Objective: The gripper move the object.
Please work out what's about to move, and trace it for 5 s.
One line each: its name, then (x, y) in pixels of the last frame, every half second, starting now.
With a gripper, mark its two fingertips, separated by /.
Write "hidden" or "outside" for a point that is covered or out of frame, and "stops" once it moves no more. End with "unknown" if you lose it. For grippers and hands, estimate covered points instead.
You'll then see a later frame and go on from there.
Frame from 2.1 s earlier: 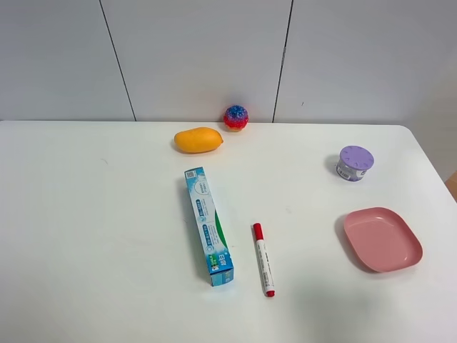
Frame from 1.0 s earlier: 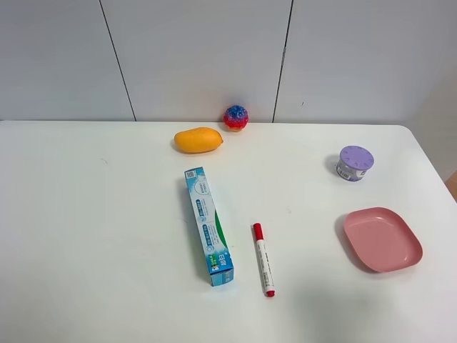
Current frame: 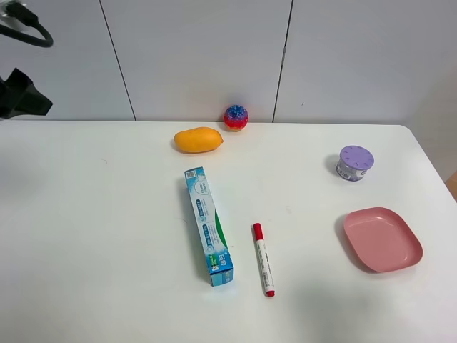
orange-yellow mango: (199, 140) (199, 140) (199, 140) (198, 140) (198, 141) (198, 141) (199, 137) (200, 130) (202, 123) (231, 87) (274, 113)
black robot gripper: (49, 109)/(40, 104) (106, 116)/(97, 110) (151, 120)/(143, 112) (172, 127)/(164, 118) (188, 137)/(179, 126) (203, 147)/(194, 134) (208, 146)/(199, 132) (209, 141)/(201, 126) (211, 136)/(202, 120) (250, 94)/(229, 82) (294, 119)/(266, 108)

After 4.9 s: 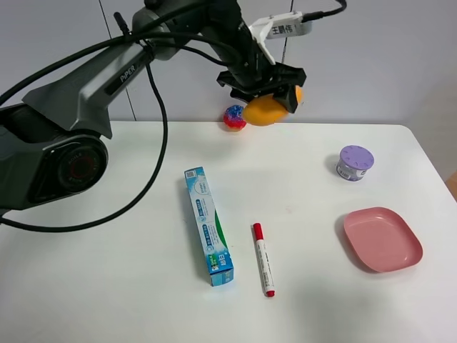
orange-yellow mango: (272, 106) (282, 150) (290, 181) (292, 187) stops
black robot gripper: (293, 111)/(264, 101) (300, 159)/(279, 147) (304, 194)/(289, 179) (304, 203)/(290, 184) (309, 204)/(290, 184) (316, 199)/(296, 182) (310, 142)/(295, 137) (249, 100)/(222, 93) (188, 58)/(149, 49) (134, 20)/(84, 9) (126, 16)/(73, 4)

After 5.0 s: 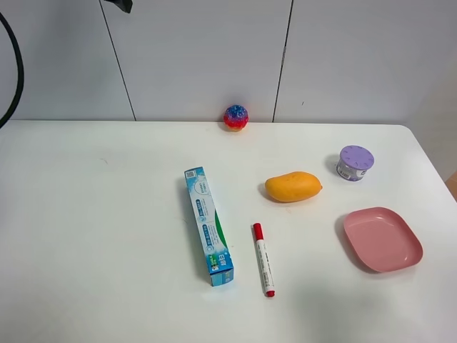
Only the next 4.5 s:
black robot gripper: (129, 12)/(77, 0) (87, 66)/(26, 45) outside outside outside outside outside outside outside outside

